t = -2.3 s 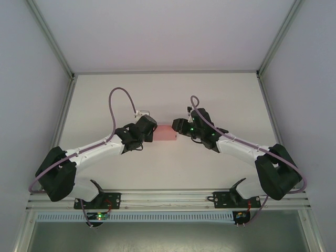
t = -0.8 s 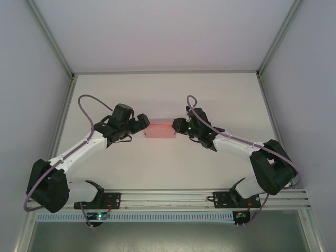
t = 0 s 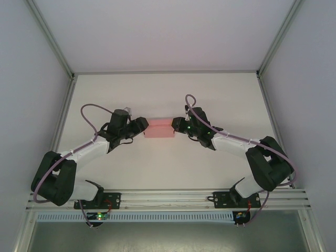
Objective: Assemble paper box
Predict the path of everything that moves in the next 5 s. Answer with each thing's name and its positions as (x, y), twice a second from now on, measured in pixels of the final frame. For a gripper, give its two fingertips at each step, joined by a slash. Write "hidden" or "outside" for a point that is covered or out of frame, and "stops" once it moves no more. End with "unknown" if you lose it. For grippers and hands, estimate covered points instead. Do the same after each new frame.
pink paper box: (159, 128) (159, 127) (160, 127) (161, 127) (162, 126) (163, 125) (164, 125) stops
robot's left gripper: (140, 127)/(147, 122) (143, 123)/(145, 121) (145, 124)/(146, 122) (145, 124)/(146, 123) (148, 120)/(149, 120) (143, 122)/(151, 119) (136, 116)/(152, 111) (140, 124)/(153, 119) (147, 121)/(153, 118) (150, 120)/(151, 119) (151, 119)/(152, 119)
robot's right gripper: (172, 124)/(173, 124) (173, 122)/(173, 122) (174, 125)/(175, 125) (175, 125)/(175, 125) (174, 122)/(175, 122) (174, 121)/(179, 121) (175, 115)/(183, 115) (180, 118)/(188, 119) (184, 115)/(193, 116) (178, 119)/(185, 121) (179, 120)/(183, 122)

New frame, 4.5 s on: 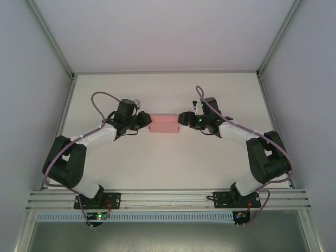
pink paper box: (164, 123) (165, 123) (166, 120) (167, 118) (169, 117) (170, 119) (171, 119) (172, 118) (172, 116) (172, 114) (168, 118)
robot's left gripper: (150, 120)/(151, 119) (151, 119)/(152, 119) (152, 118)/(152, 117) (152, 115)/(152, 115) (156, 113)/(156, 113) (155, 114)/(158, 113) (155, 115)/(160, 114) (156, 113)/(161, 112) (155, 108)/(165, 106) (142, 107)/(154, 105) (118, 126)/(133, 121)
robot's right gripper: (178, 119)/(185, 121) (179, 120)/(183, 122) (181, 119)/(181, 119) (180, 116)/(181, 116) (176, 106)/(185, 108) (172, 119)/(180, 106) (174, 120)/(177, 112) (176, 119)/(179, 111) (176, 118)/(177, 112) (177, 115)/(178, 109) (167, 123)/(169, 115)

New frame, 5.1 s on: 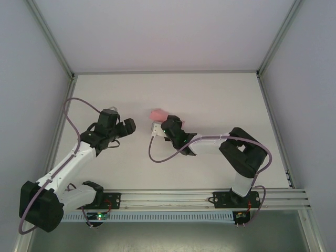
pink paper box: (167, 119) (167, 126) (167, 129) (168, 128) (169, 127) (171, 125) (171, 125) (170, 127) (172, 126) stops
robot's left gripper: (117, 128)/(132, 123) (116, 131)/(132, 125) (138, 139)/(150, 136) (159, 140)/(164, 140) (165, 137)/(169, 137) (169, 135)/(169, 135) (167, 131)/(167, 131) (156, 131)/(159, 131) (139, 124)/(153, 122) (160, 139)/(163, 139) (168, 140)/(168, 140)
robot's right gripper: (167, 126)/(169, 117) (163, 143)/(167, 127) (166, 120)/(178, 107) (168, 117)/(178, 113) (168, 122)/(175, 120) (169, 121)/(173, 120) (170, 119)/(175, 117) (171, 122)/(179, 122) (179, 112)/(193, 114) (177, 121)/(189, 123) (176, 124)/(184, 126)

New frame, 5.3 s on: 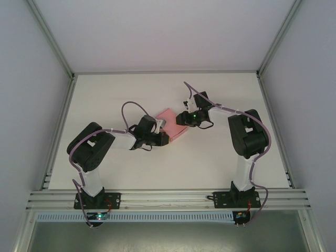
pink paper box: (172, 125) (171, 121) (171, 120) (170, 118) (172, 124) (171, 125) (171, 125) (172, 122) (173, 124) stops
robot's left gripper: (170, 139)/(170, 139) (170, 135)/(170, 135) (169, 133)/(169, 133) (166, 130)/(166, 130) (161, 127)/(164, 127) (152, 125)/(153, 125) (161, 128)/(161, 128) (162, 125)/(163, 124) (154, 127)/(159, 127) (105, 115)/(123, 108) (84, 124)/(102, 116)
robot's right gripper: (175, 123)/(179, 124) (175, 121)/(179, 121) (175, 120)/(178, 120) (174, 118)/(178, 119) (175, 123)/(181, 124) (175, 115)/(183, 117) (173, 119)/(179, 121) (172, 116)/(177, 118) (175, 119)/(183, 122) (196, 100)/(211, 102) (217, 110)/(236, 109)

